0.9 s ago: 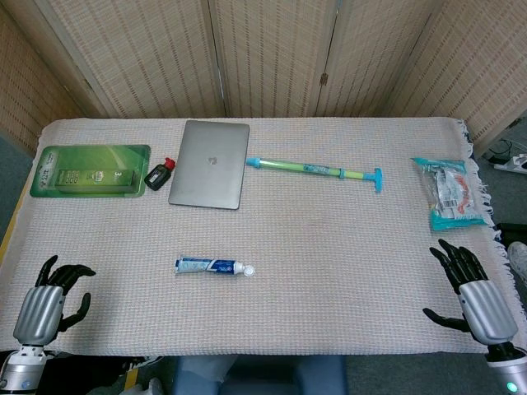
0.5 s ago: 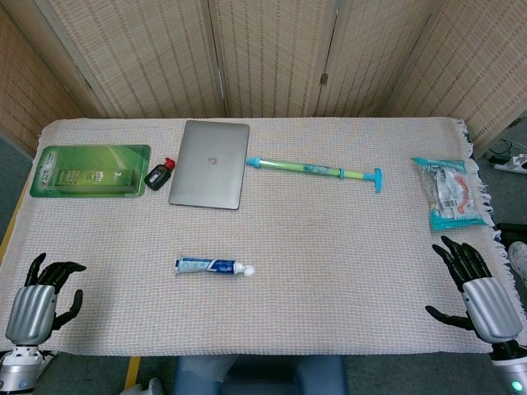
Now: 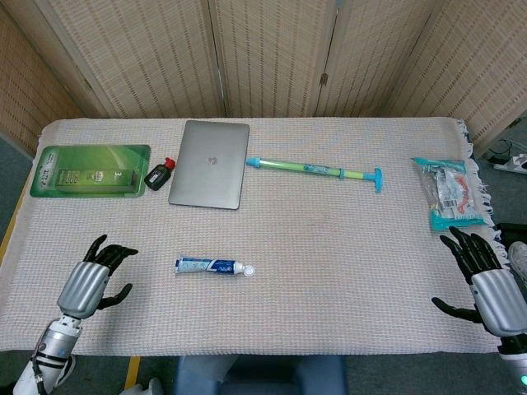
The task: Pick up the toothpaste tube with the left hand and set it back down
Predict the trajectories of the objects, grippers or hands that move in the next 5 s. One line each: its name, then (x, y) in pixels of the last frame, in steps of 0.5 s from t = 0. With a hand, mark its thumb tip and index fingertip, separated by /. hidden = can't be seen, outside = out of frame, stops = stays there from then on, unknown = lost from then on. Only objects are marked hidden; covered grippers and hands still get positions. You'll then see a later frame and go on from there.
blue and white toothpaste tube: (213, 266) (213, 266) (213, 266) (213, 267) (217, 254) (239, 274) (245, 283) (243, 286) (235, 281) stops
left robot hand: (131, 285)/(137, 252) (177, 287)/(191, 254) (196, 281)/(207, 256) (198, 274)/(203, 258) (201, 267)/(202, 255) (218, 286)/(221, 272) (225, 296)/(230, 281) (226, 298)/(230, 283) (219, 294)/(223, 278) (217, 292)/(222, 276) (221, 289)/(224, 274)
right robot hand: (432, 299)/(440, 236) (434, 299)/(444, 236) (433, 299)/(443, 237) (431, 298)/(441, 236) (415, 297)/(417, 235) (340, 287)/(322, 228) (297, 288)/(271, 230) (277, 285)/(248, 228) (278, 290)/(245, 232) (269, 312)/(239, 246) (252, 319)/(224, 252)

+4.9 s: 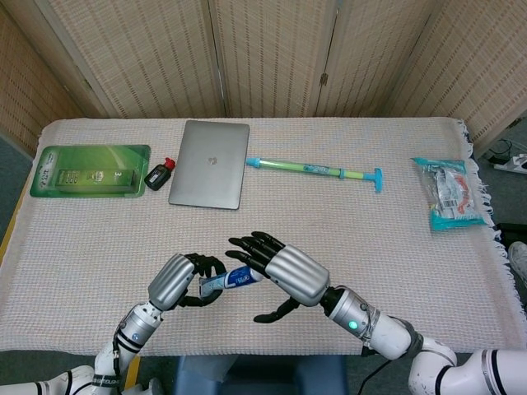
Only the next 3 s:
blue and white toothpaste tube: (234, 279) (233, 277) (231, 277) (229, 276) (221, 269) (193, 259) (175, 257)
left robot hand: (221, 290)/(225, 274) (220, 289)/(223, 273) (218, 288)/(222, 272) (217, 287)/(221, 272) (208, 282)/(210, 267) (179, 272)/(182, 255) (155, 263)/(158, 234)
right robot hand: (254, 319)/(226, 253) (245, 318)/(217, 252) (241, 320)/(213, 253) (242, 317)/(215, 250) (260, 302)/(239, 232) (293, 287)/(280, 216) (336, 278)/(332, 210)

